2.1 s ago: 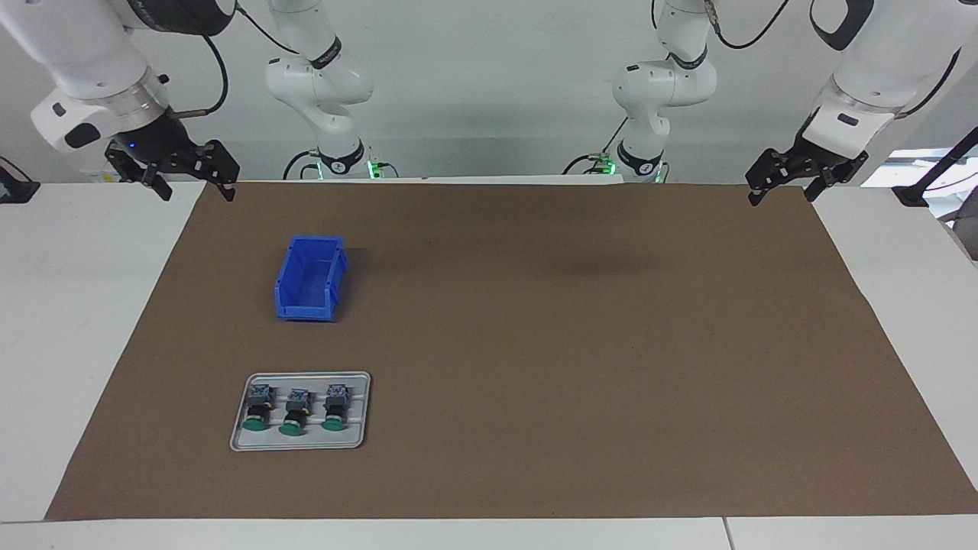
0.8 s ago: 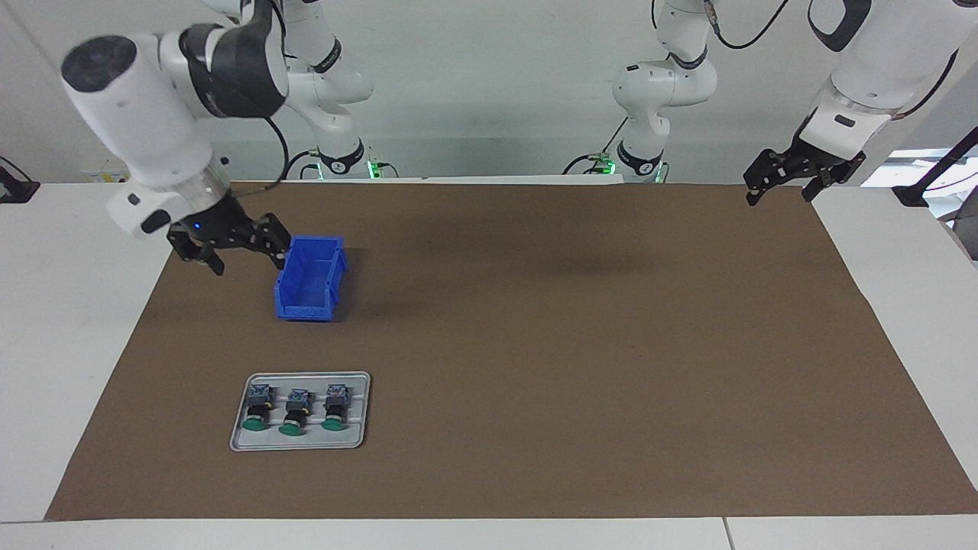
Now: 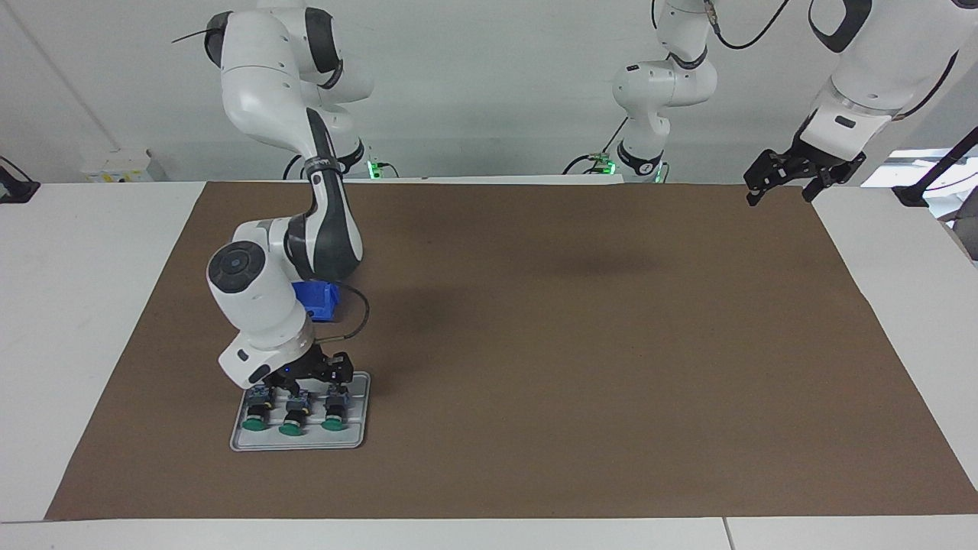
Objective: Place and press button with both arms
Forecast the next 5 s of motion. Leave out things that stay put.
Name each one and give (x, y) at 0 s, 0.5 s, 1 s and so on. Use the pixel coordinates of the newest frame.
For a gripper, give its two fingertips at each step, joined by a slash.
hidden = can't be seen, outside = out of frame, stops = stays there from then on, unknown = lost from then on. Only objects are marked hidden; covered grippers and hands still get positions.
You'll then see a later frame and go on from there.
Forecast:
green-capped push button: (335, 406) (335, 406) (335, 406) (339, 404) (395, 366) (487, 308) (510, 287) (510, 289) (510, 294) (510, 298) (510, 302)
robot's right gripper: (297, 391)/(340, 388) (316, 405)/(355, 401) (318, 407)/(356, 401) (329, 402)/(349, 399) (380, 359)/(400, 360) (492, 295)/(509, 303) (513, 277)/(523, 291) (518, 287)/(522, 303) (517, 292)/(520, 308) (491, 265)/(508, 302) (403, 263)/(435, 294)

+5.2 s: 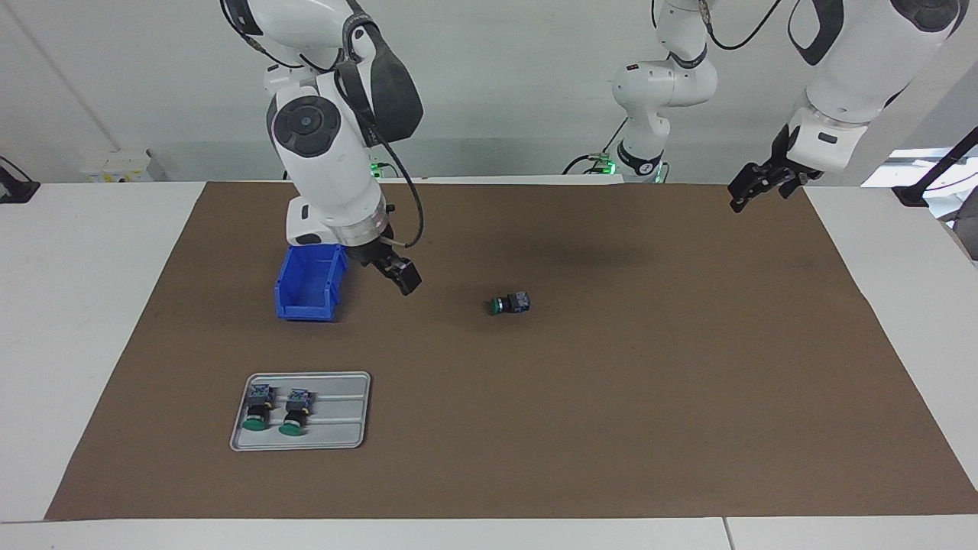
robot's left gripper: (741, 206)/(786, 193) (705, 218)/(742, 195) (668, 235)/(696, 204) (651, 243)/(675, 211) (608, 271)/(622, 235) (548, 295)/(550, 258) (526, 316)/(523, 280) (508, 317)/(504, 282) (507, 322)/(501, 288) (507, 323)/(501, 293) (502, 314)/(500, 302)
robot's right gripper: (403, 263)/(435, 294) (403, 263)/(435, 294) (353, 262)/(392, 288) (235, 234)/(277, 249) (172, 231)/(230, 231) (165, 222)/(225, 222) (165, 216)/(225, 216) stops

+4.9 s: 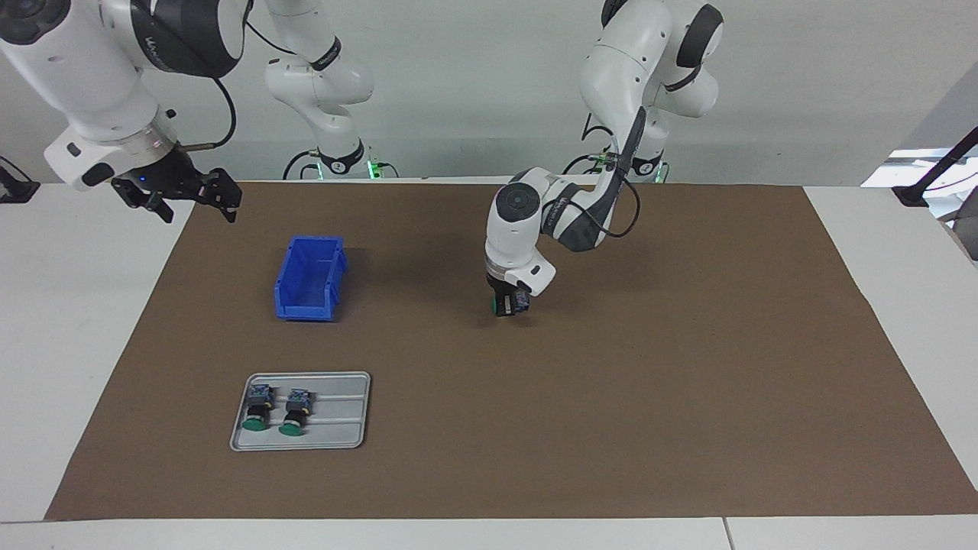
green-capped push button: (510, 304) (519, 305) (538, 302) (551, 298) (557, 299) (564, 300) (563, 302) stops
robot's left gripper: (502, 314)/(500, 302) (506, 318)/(503, 306) (538, 312)/(534, 300) (542, 307)/(539, 293) (547, 307)/(545, 294) (556, 307)/(551, 294) (560, 312)/(554, 299) stops

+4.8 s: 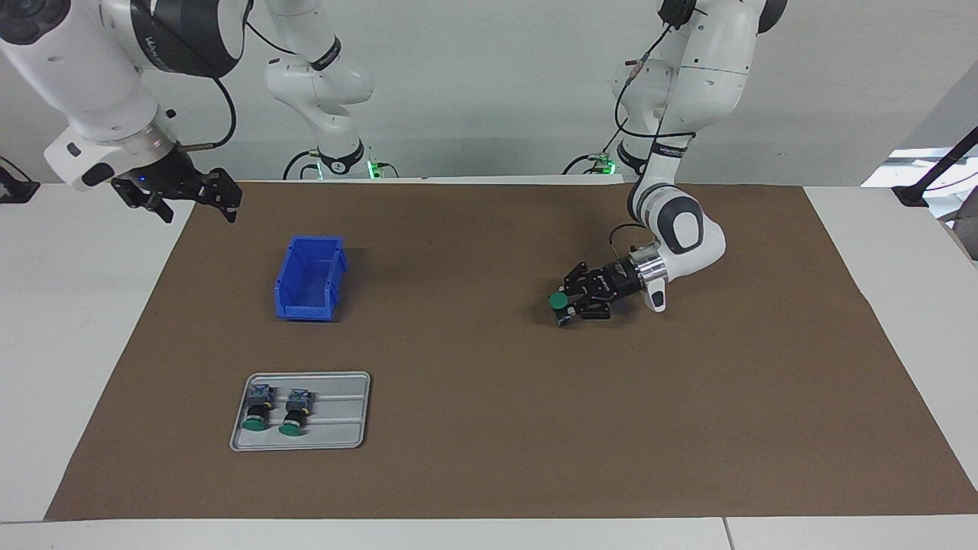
robot's left gripper: (558, 314)/(553, 303) (558, 315)/(553, 303) (557, 315)/(552, 303) (561, 317)/(556, 306) (570, 325)/(556, 297) (576, 324)/(558, 292) (588, 310)/(573, 278) (602, 299)/(598, 269) (619, 290)/(632, 263) (615, 285)/(641, 263) (590, 278)/(611, 268)

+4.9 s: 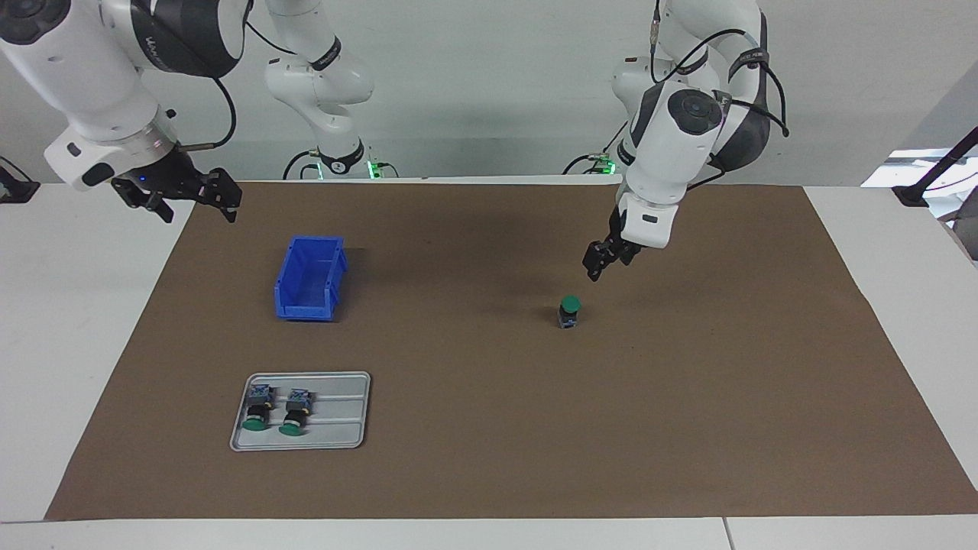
robot's left gripper: (594, 278)/(625, 262) (577, 287)/(579, 286) (575, 296)/(576, 296) (573, 303)/(573, 303) (572, 305)/(573, 305) (572, 306)/(572, 306) (579, 304)/(584, 302) (621, 295)/(654, 281) (696, 251)/(738, 240) (737, 202)/(784, 191) (751, 199)/(798, 189)

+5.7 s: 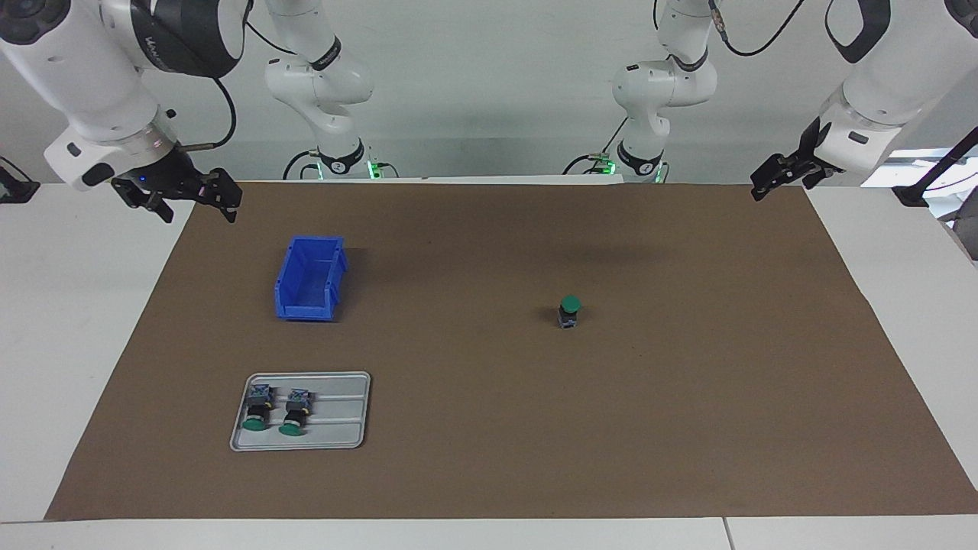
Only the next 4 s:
green-capped push button: (569, 312) (569, 312) (569, 312) (569, 312) (569, 312) (569, 312) (569, 312) (570, 312) (533, 313)
robot's right gripper: (172, 218)/(230, 218) (172, 218)/(230, 218) (172, 218)/(230, 218) (259, 229)/(316, 219) (467, 247)/(518, 243) (548, 299)/(593, 297) (557, 310)/(598, 307) (556, 318)/(584, 314) (552, 322)/(567, 320)

